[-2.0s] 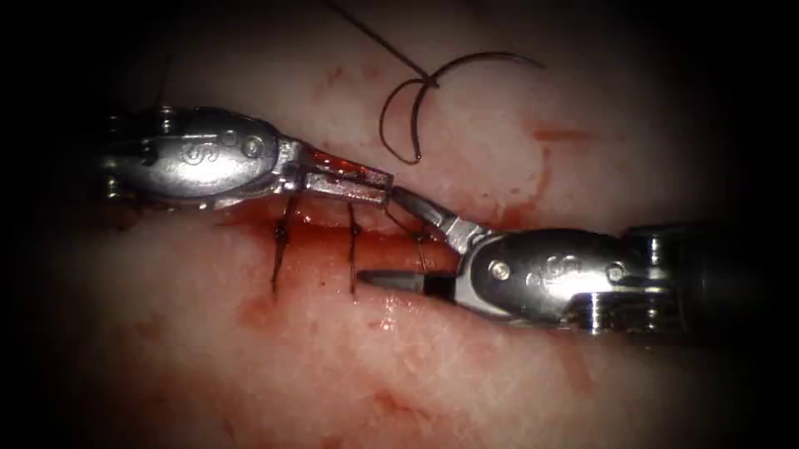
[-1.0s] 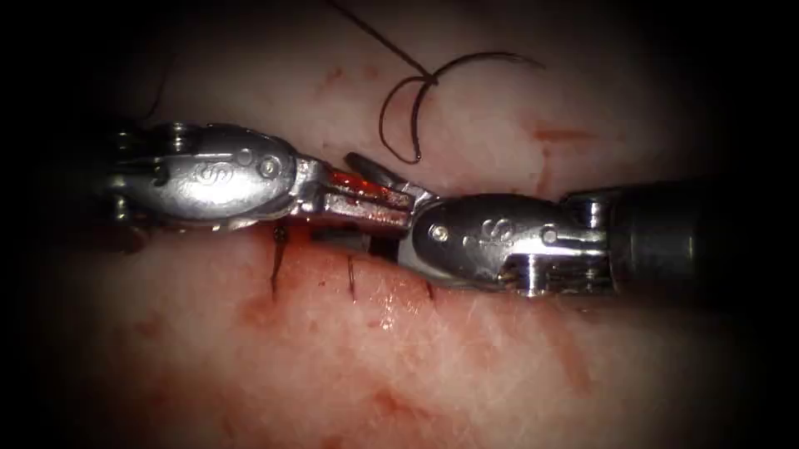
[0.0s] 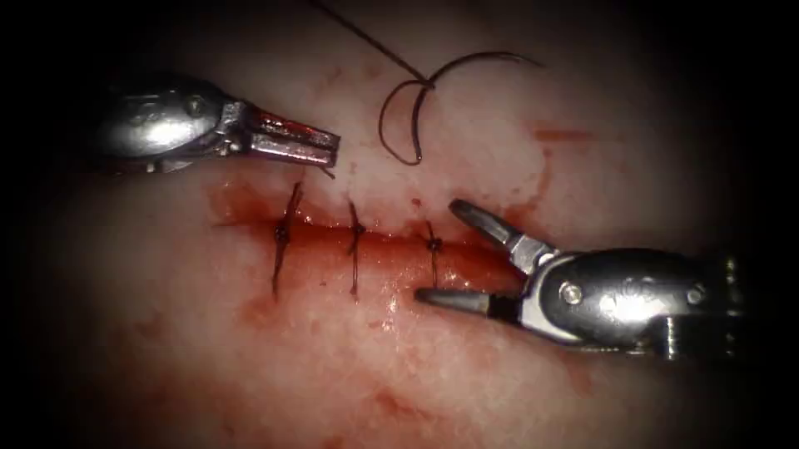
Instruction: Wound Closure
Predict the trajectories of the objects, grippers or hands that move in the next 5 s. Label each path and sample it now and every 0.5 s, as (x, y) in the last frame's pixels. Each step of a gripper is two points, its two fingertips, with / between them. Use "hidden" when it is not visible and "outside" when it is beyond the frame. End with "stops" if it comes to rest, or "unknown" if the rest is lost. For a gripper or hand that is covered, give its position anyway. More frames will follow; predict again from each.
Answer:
long dark suture thread: (387, 69) (405, 77) (423, 85) (419, 85) (390, 75) (389, 79) (385, 98) (378, 109) (371, 100) (370, 89) (348, 92)
short dark thread piece: (322, 163) (299, 137) (276, 112) (262, 96) stops
left gripper: (338, 142)/(333, 160) (273, 97)/(268, 131) (207, 52)/(202, 103) (226, 30)/(220, 117) (354, 40)/(345, 168) (406, 39)/(393, 128) (435, 68)/(417, 143) (425, 70)/(400, 159) (406, 31)/(397, 130) (446, 15)/(455, 84) (486, 41)/(487, 66)
right gripper: (452, 206)/(416, 296) (462, 210)/(426, 299) (471, 213)/(436, 303) (529, 207)/(494, 298) (630, 191)/(595, 282) (621, 194)/(586, 282) (609, 195)/(576, 284) (602, 196)/(569, 285) (592, 199)/(559, 289) (579, 203)/(544, 294) (565, 210)/(530, 298)

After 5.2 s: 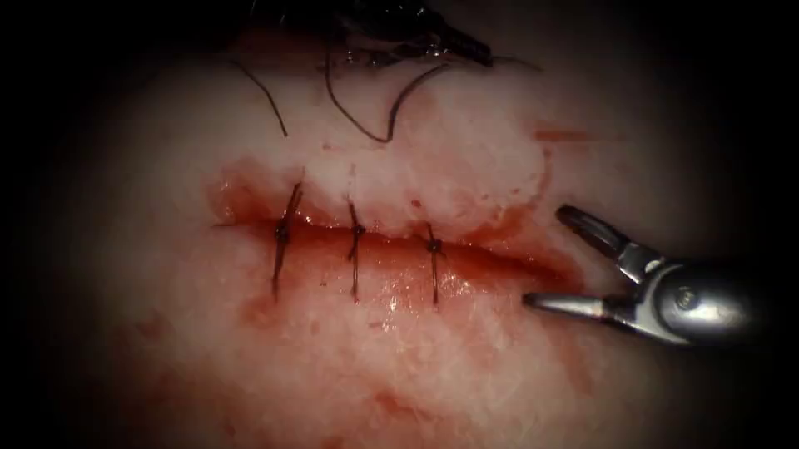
curved suture needle: (448, 81) (472, 65) (470, 74) (462, 75) (464, 77) (490, 82) (537, 93) (533, 109) (526, 117) (514, 121) (493, 120)
long dark suture thread: (335, 96) (322, 104) (303, 124) (286, 138) (291, 149) (325, 169) (324, 90) (388, 65) (530, 57) (617, 57) (615, 67)
short dark thread piece: (262, 96) (262, 96) hidden hidden hidden (268, 104) (302, 164) (311, 180) stops
left gripper: (491, 52)/(488, 61) (523, 15)/(526, 32) (528, 19)/(528, 36) (520, 15)/(520, 31) (508, 13)/(511, 33) (444, 2)/(468, 43) (421, 0)/(442, 75) (451, 11)/(474, 126) (467, 35)/(488, 157) (466, 62)/(481, 157) (439, 93)/(444, 119)
right gripper: (558, 212)/(523, 299) (546, 201)/(509, 291) (513, 142)/(460, 226) (481, 102)/(414, 184) (432, 105)/(369, 178) (438, 141)/(415, 176) (520, 124)/(504, 149) (545, 108)/(527, 128) (555, 93)/(539, 109) (553, 83)/(537, 104) (533, 87)/(510, 128)

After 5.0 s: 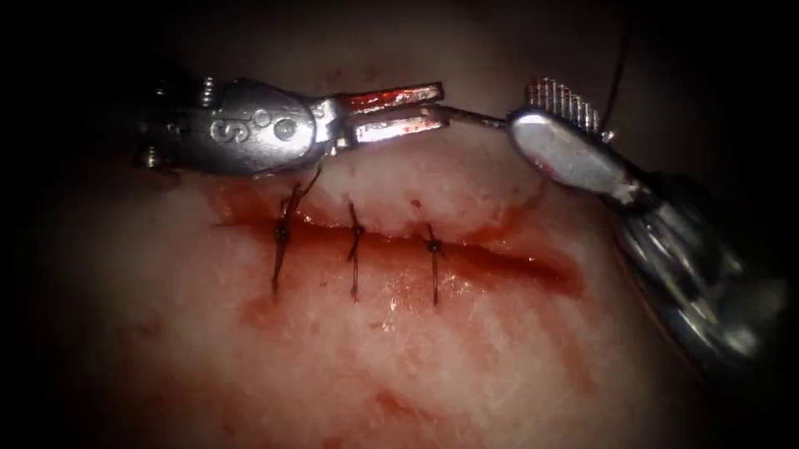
curved suture needle: (497, 121) (434, 113) (401, 173) (385, 217) (391, 241) (432, 237) (459, 233) (464, 233) (464, 233) (489, 237) (501, 233)
long dark suture thread: (619, 67) (557, 58) (565, 86) (567, 117) (571, 132) (597, 151) (617, 158) (621, 158) (621, 158) (636, 164) (643, 169)
left gripper: (442, 91)/(447, 117) (400, 116)/(397, 139) (380, 183)/(369, 205) (370, 233)/(356, 254) (376, 259)/(361, 280) (410, 164)/(373, 259) (427, 117)/(398, 246) (429, 114)/(406, 244) (431, 159)/(403, 278) (425, 198)/(406, 315) (417, 182)/(432, 298)
right gripper: (534, 82)/(513, 118) (507, 154)/(470, 260) (461, 103)/(419, 224) (407, 84)/(366, 215) (363, 147)/(351, 212) (395, 157)/(389, 195) (424, 154)/(415, 191) (428, 155)/(419, 191) (428, 155)/(419, 191) (459, 155)/(449, 189) (481, 147)/(469, 180)

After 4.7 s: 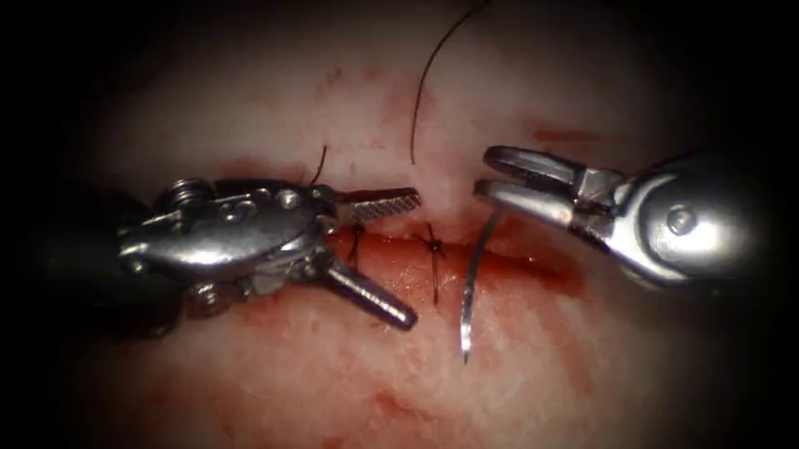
curved suture needle: (511, 239) (493, 228) (474, 221) (460, 225) (451, 244) (442, 260) (449, 265) (494, 249) (518, 212) (541, 175) (551, 154)
long dark suture thread: (649, 170) (638, 168) (622, 171) (612, 185) (605, 208) (589, 223) (584, 240) (616, 226) (630, 191) (644, 156) (650, 138)
left gripper: (418, 198)/(411, 322) (416, 168)/(451, 277) (439, 208)/(459, 266) (455, 236)/(463, 261) (459, 248)/(462, 269) (464, 260)/(464, 280) (466, 256)/(469, 292) (470, 229)/(483, 325) (487, 257)/(501, 353) (503, 286)/(520, 382) (513, 309)/(529, 403)
right gripper: (486, 155)/(476, 188) (477, 141)/(463, 173) (462, 135)/(448, 167) (453, 136)/(433, 179) (459, 134)/(422, 212) (468, 118)/(416, 230) (459, 145)/(422, 233) (480, 176)/(470, 210) (505, 143)/(495, 175) (529, 110)/(521, 141) (540, 95)/(533, 124)

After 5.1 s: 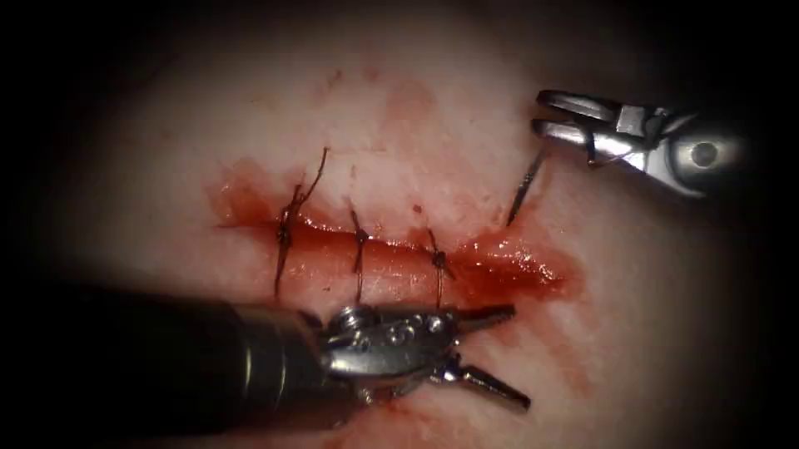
curved suture needle: (549, 155) (542, 157) (532, 167) (526, 169) (518, 175) (506, 203) (491, 224) (496, 229) (507, 210) (498, 216) (489, 223)
long dark suture thread: (648, 140) (634, 156) (628, 166) (621, 169) (613, 175) (600, 193) (583, 208) (589, 211) (605, 166) (596, 137) (587, 109)
left gripper: (513, 312)/(528, 405) (511, 319)/(522, 413) (509, 335)/(519, 432) (509, 336)/(518, 431) (506, 334)/(515, 428) (499, 323)/(510, 416) (501, 314)/(512, 407) (507, 306)/(518, 398) (506, 312)/(513, 383) (501, 313)/(508, 382) (496, 314)/(503, 382)
right gripper: (538, 97)/(532, 126) (528, 106)/(523, 132) (517, 116)/(512, 145) (511, 117)/(506, 144) (503, 122)/(498, 148) (487, 147)/(483, 172) (466, 176)/(463, 201) (472, 181)/(469, 206) (486, 150)/(482, 177) (473, 151)/(469, 178) (460, 153)/(455, 178)

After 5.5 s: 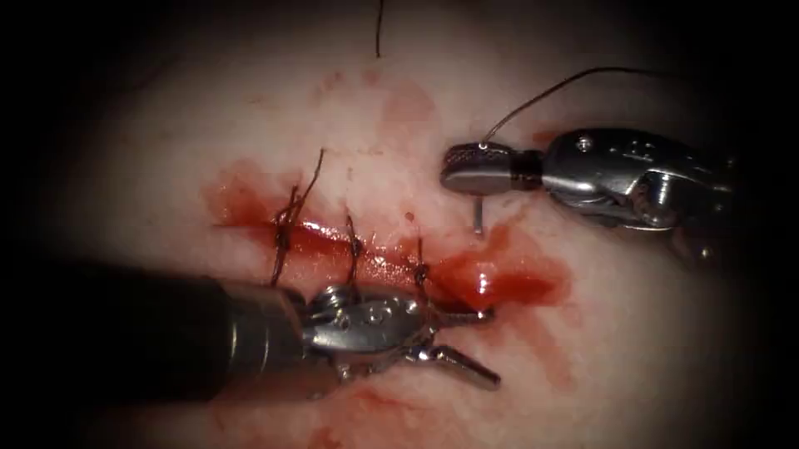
curved suture needle: (479, 229) (479, 241) (481, 247) (483, 251) (483, 251) (484, 275) (485, 295) (492, 278) (497, 266) stops
long dark suture thread: (578, 80) (581, 96) (581, 98) (581, 95) (579, 93) (574, 110) (575, 120) (585, 122) stops
left gripper: (492, 316)/(498, 382) (487, 318)/(493, 382) (483, 319)/(490, 383) (481, 319)/(487, 384) (482, 319)/(487, 385) (482, 319)/(485, 387) (468, 322)/(466, 395) (485, 342)/(472, 421) (507, 341)/(492, 418) (515, 318)/(504, 390) (522, 301)/(514, 367)
right gripper: (447, 155)/(442, 178) (451, 173)/(447, 198) (460, 162)/(449, 207) (469, 142)/(449, 213) (459, 141)/(448, 183) (450, 172)/(446, 195) (463, 194)/(455, 243) (516, 192)/(510, 258) (540, 192)/(535, 258) (532, 197)/(526, 261) (526, 201)/(519, 263)

